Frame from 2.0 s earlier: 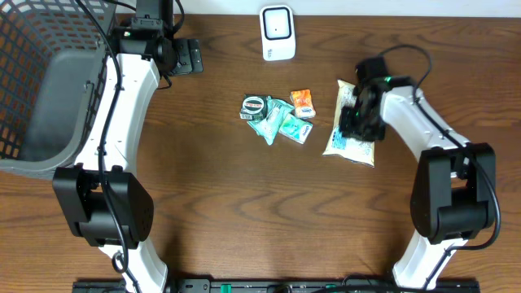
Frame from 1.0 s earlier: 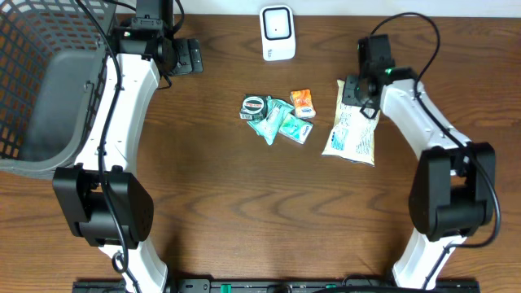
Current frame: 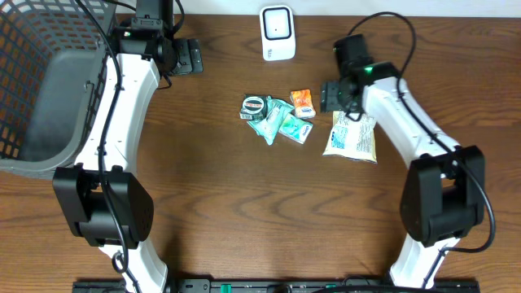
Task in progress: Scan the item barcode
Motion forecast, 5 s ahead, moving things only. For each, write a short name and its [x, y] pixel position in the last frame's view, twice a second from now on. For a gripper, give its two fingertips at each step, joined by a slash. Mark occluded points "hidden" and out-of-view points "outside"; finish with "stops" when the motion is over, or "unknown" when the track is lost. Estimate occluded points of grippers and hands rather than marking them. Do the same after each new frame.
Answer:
yellow and white snack bag: [354, 123] [354, 123] [359, 124] [361, 111] [341, 106] [343, 121] [366, 129] [366, 129] [361, 121] [334, 78] [306, 34]
robot's right gripper: [326, 102]/[357, 103] [328, 123]/[360, 120] [343, 123]/[371, 121] [364, 117]/[364, 117] [327, 94]/[327, 94] [345, 118]/[348, 122] [369, 107]/[395, 122] [346, 120]/[376, 123] [358, 128]/[358, 128] [337, 72]/[337, 72] [308, 4]/[308, 4]

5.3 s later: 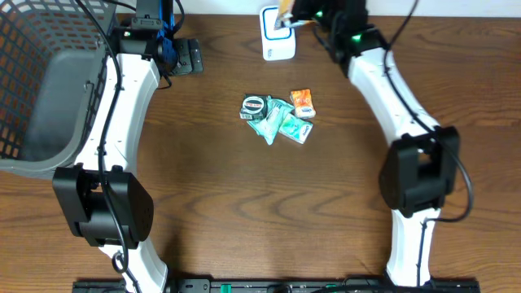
yellow and white snack bag: [290, 8] [284, 15] [278, 23] [280, 24] [288, 24] [401, 40] [481, 66] [499, 92] stops
robot's right gripper: outside [276, 15]/[276, 15] [280, 8]/[280, 8] [284, 9]/[284, 9] [291, 10]/[291, 10] outside [499, 65]/[502, 67] [481, 71]/[515, 91] [414, 39]/[429, 58] [339, 66]/[365, 76] [318, 77]/[353, 77]

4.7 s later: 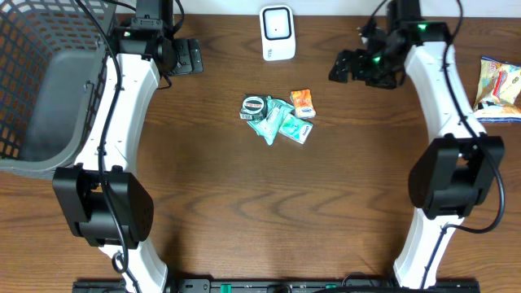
small orange packet: [303, 103] [303, 103] [303, 103] [303, 103] [303, 103] hidden hidden hidden hidden hidden [331, 95]
robot's right gripper: [330, 76]/[363, 81] [310, 77]/[341, 76] [296, 88]/[317, 85] [301, 82]/[309, 81] [300, 105]/[309, 104] [330, 115]/[339, 113] [310, 110]/[314, 110] [328, 117]/[335, 117] [332, 79]/[341, 81] [319, 70]/[331, 74] [318, 78]/[325, 80]

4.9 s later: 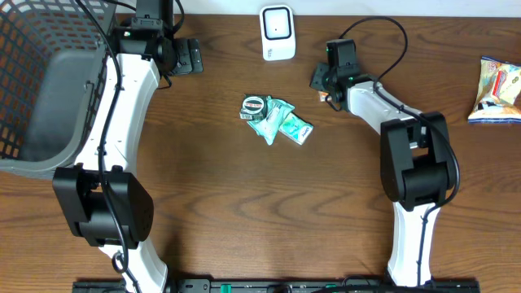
small orange packet: [330, 92] [335, 106] [338, 112] [336, 111] [331, 109] [328, 108] [328, 108] [328, 108] [328, 108] [326, 109] [325, 96]
robot's right gripper: [319, 76]/[325, 78] [324, 99]/[330, 98] [351, 98]/[368, 99] [359, 112]/[372, 115] [343, 98]/[354, 102] [342, 94]/[360, 100] [338, 86]/[369, 94] [332, 96]/[357, 99] [321, 99]/[343, 101] [324, 108]/[326, 108] [326, 99]/[326, 99]

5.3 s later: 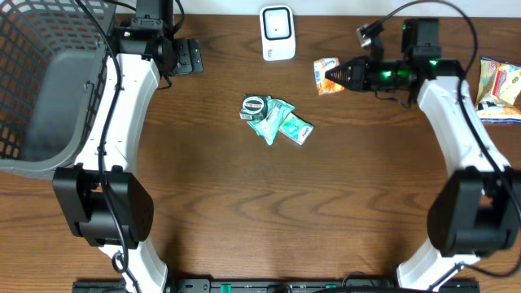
small orange packet: [328, 76] [326, 74] [323, 72] [319, 70] [306, 68] [289, 42] hidden hidden hidden hidden hidden
robot's right gripper: [328, 74]/[328, 74] [322, 67]/[323, 67] [322, 68]/[322, 68] [317, 69]/[317, 69] [305, 65]/[305, 65] [299, 19]/[299, 19] outside [284, 14]/[284, 13] [277, 22]/[277, 22] [279, 23]/[279, 22] [282, 17]/[283, 17]

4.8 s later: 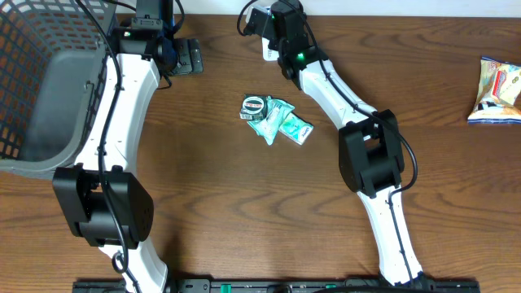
small orange packet: hidden hidden hidden [456, 81] [458, 92] hidden [459, 94] stops
robot's right gripper: [282, 15]/[282, 15] [283, 17]/[283, 17] [321, 10]/[321, 9] [448, 61]/[452, 60] [442, 76]/[481, 81] [351, 59]/[382, 60] [270, 80]/[294, 75] [277, 83]/[314, 79] [287, 106]/[304, 103] [290, 129]/[296, 127] [283, 142]/[288, 141]

